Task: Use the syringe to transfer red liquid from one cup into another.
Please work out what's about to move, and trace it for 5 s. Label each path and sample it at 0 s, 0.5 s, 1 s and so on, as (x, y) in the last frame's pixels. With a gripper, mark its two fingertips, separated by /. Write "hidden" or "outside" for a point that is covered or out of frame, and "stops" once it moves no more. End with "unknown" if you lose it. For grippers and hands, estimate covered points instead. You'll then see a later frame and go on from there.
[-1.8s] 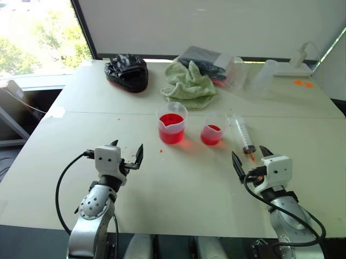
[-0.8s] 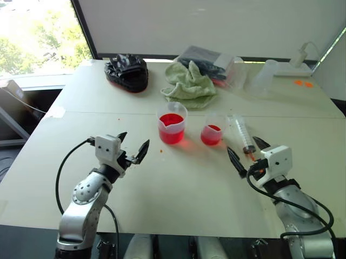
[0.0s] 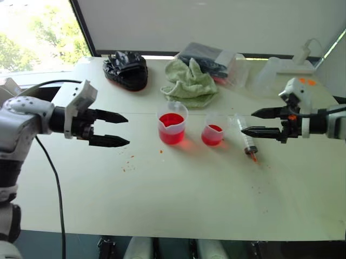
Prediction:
clear syringe with orange tip: (245, 135) (245, 134) (244, 134) (245, 133) (246, 133) (247, 129) (244, 83) (212, 38) (170, 60) (164, 80) (162, 88)
left gripper: (128, 121)/(130, 142) (148, 109)/(145, 134) (156, 103)/(152, 128) (157, 100)/(154, 125) (156, 97)/(154, 123) (156, 92)/(155, 119) (157, 87)/(158, 113) (153, 78)/(155, 104) (133, 70)/(137, 95) (130, 68)/(134, 93) (135, 65)/(139, 91)
right gripper: (241, 131)/(251, 114) (237, 127)/(248, 117) (236, 127)/(249, 120) (237, 130)/(249, 123) (238, 135)/(247, 125) (238, 131)/(247, 121) (234, 89)/(247, 82) (198, 45)/(219, 42) (159, 70)/(180, 66) (154, 89)/(171, 83) (154, 95)/(169, 89)

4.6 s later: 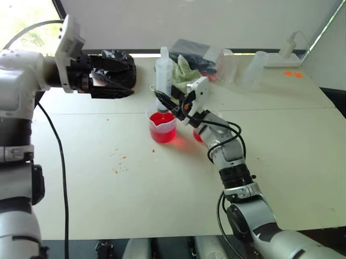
clear syringe with orange tip: (164, 84) (162, 89) (160, 95) stops
left gripper: (130, 67)/(134, 92) (136, 65)/(141, 91) (143, 58)/(150, 83) (146, 62)/(153, 83) (149, 68)/(156, 87) (155, 73)/(164, 91) (159, 75)/(166, 85) (161, 74)/(166, 78) (162, 70)/(166, 73) (162, 70)/(167, 73) (162, 67)/(166, 70)
right gripper: (155, 91)/(171, 85) (154, 96)/(169, 90) (153, 102)/(167, 96) (153, 104)/(167, 97) (153, 104)/(167, 97) (153, 105)/(167, 98) (152, 106)/(166, 99) (152, 106)/(166, 98) (153, 104)/(167, 97) (154, 105)/(168, 98) (155, 106)/(169, 100)

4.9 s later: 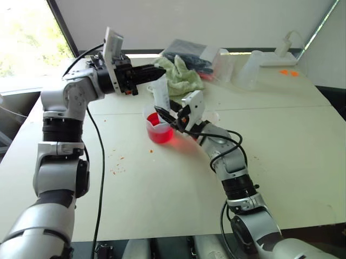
clear syringe with orange tip: (161, 98) (161, 95) (161, 94) (161, 93) (161, 92) (161, 91) (162, 89) (159, 86) (153, 84) (154, 74) (180, 52)
left gripper: (162, 68)/(166, 71) (163, 65)/(166, 67) (162, 62)/(166, 65) (162, 60)/(166, 63) (161, 59)/(165, 62) (159, 57)/(163, 60) (158, 55)/(166, 63) (156, 52)/(166, 62) (146, 51)/(155, 57) (133, 49)/(142, 52) (135, 49)/(143, 51)
right gripper: (155, 106)/(169, 100) (155, 106)/(169, 99) (155, 105)/(169, 99) (155, 105)/(169, 99) (155, 105)/(169, 98) (155, 104)/(169, 97) (156, 102)/(170, 96) (153, 99)/(168, 94) (147, 98)/(162, 92) (147, 89)/(163, 84) (169, 65)/(188, 61)

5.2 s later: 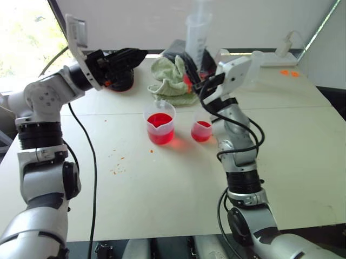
clear syringe with orange tip: (197, 41) (218, 67) (216, 69) (214, 72) (216, 76) (217, 78) (217, 81) (217, 83) stops
left gripper: (140, 50)/(148, 52) (170, 38)/(177, 41) (194, 35)/(201, 38) (217, 30)/(225, 35) (222, 36)/(233, 44) (228, 42)/(235, 50) (227, 48)/(234, 57) (227, 53)/(233, 63) (225, 56)/(232, 65) (226, 57)/(232, 67) (224, 57)/(232, 69)
right gripper: (183, 52)/(204, 49) (206, 80)/(226, 77) (204, 83)/(223, 79) (203, 85)/(221, 81) (205, 86)/(223, 84) (206, 87)/(225, 85) stops

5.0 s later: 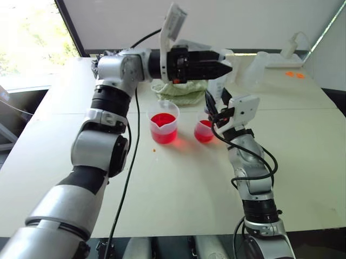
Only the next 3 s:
clear syringe with orange tip: (216, 85) (220, 79) (236, 65) (256, 87) (249, 127) (239, 132) (238, 132)
left gripper: (224, 57)/(232, 69) (185, 56)/(192, 67) (156, 83)/(165, 94) (155, 96)/(163, 111) (157, 111)/(164, 129) (157, 114)/(164, 132) (153, 115)/(161, 133)
right gripper: (205, 90)/(224, 87) (208, 85)/(228, 84) (223, 74)/(244, 72) (247, 91)/(259, 90) (241, 127)/(249, 119) (236, 129)/(257, 121) (247, 123)/(267, 116)

